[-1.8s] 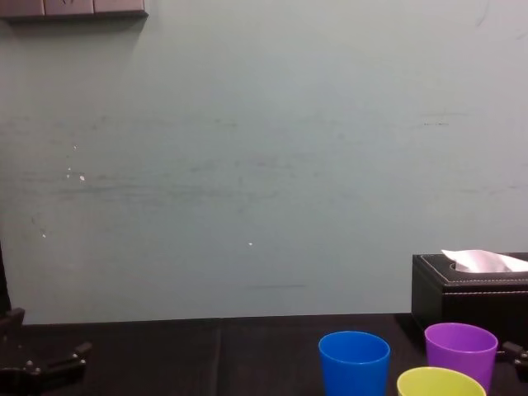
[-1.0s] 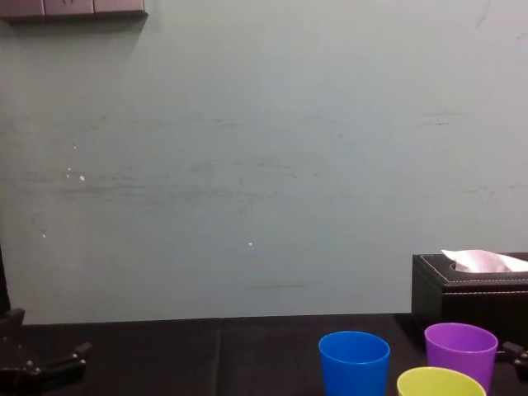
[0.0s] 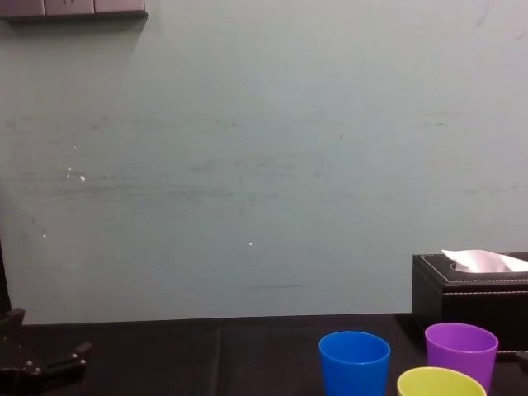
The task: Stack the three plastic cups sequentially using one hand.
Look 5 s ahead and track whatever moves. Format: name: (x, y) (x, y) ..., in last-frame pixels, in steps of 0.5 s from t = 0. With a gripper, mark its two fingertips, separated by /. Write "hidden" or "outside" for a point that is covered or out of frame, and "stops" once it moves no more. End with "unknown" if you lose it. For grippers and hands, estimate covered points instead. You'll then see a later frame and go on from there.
yellow-green plastic cup: (440, 394) (440, 394) (440, 394) (440, 394) (440, 394) (440, 394) (440, 394) (440, 394) (440, 394) (439, 394) (436, 370)
right gripper: (520, 361)/(526, 336) outside outside outside outside outside (425, 394)/(492, 394) (406, 394)/(478, 394) (400, 394)/(469, 394) (401, 394)/(459, 394) (396, 370)/(450, 363)

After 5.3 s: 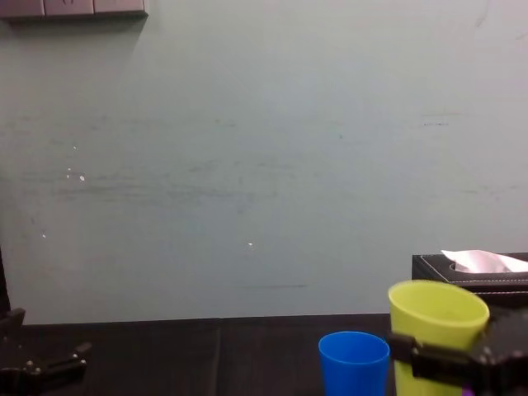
yellow-green plastic cup: (434, 343) (385, 285) (358, 285) (350, 301) (351, 323) (352, 345) (353, 362) stops
right gripper: (391, 345)/(446, 329) (345, 283)/(398, 264) (320, 282)/(371, 264) (314, 297)/(364, 280) (313, 305)/(367, 285) (312, 313)/(370, 290) (315, 319)/(376, 293) (334, 313)/(394, 288) (412, 321)/(472, 297) outside outside

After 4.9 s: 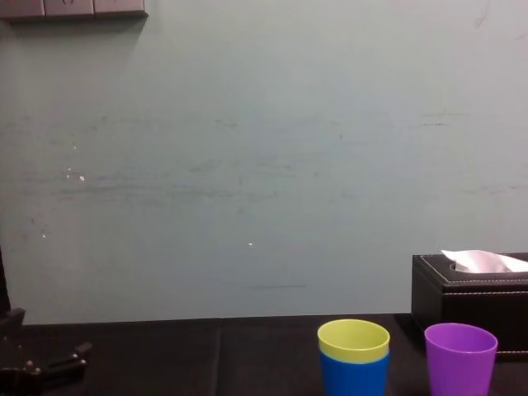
purple plastic cup: (460, 368) (460, 368) (460, 368) (460, 367) (459, 366) (458, 366) (458, 362) (430, 317) (402, 271) (379, 261) (364, 273)
right gripper: outside (466, 394)/(521, 380) (439, 394)/(499, 373) (433, 382)/(490, 362) (427, 369)/(480, 351) (430, 369)/(477, 353) (435, 364)/(478, 349) (407, 314)/(451, 301) (380, 263)/(423, 253) (357, 250)/(400, 241) (341, 262)/(384, 252)

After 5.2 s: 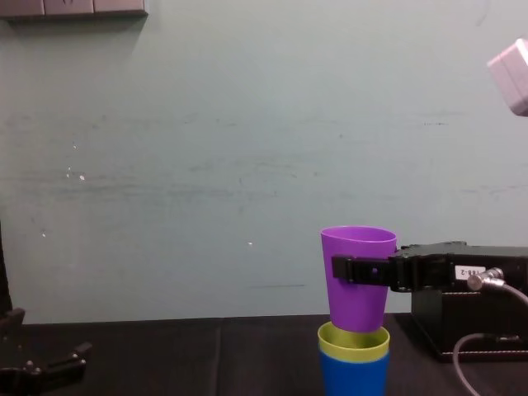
purple plastic cup: (358, 277) (353, 283) (351, 296) (353, 312) (355, 327) (354, 343) (353, 352) stops
right gripper: (335, 266)/(378, 257) (330, 274)/(373, 263) (328, 288)/(371, 276) (331, 305)/(374, 293) (333, 322)/(376, 309) (331, 327)/(382, 309) (353, 332)/(412, 311) (395, 337)/(457, 318) (436, 343)/(502, 325) (452, 344)/(519, 327) (451, 343)/(518, 326)

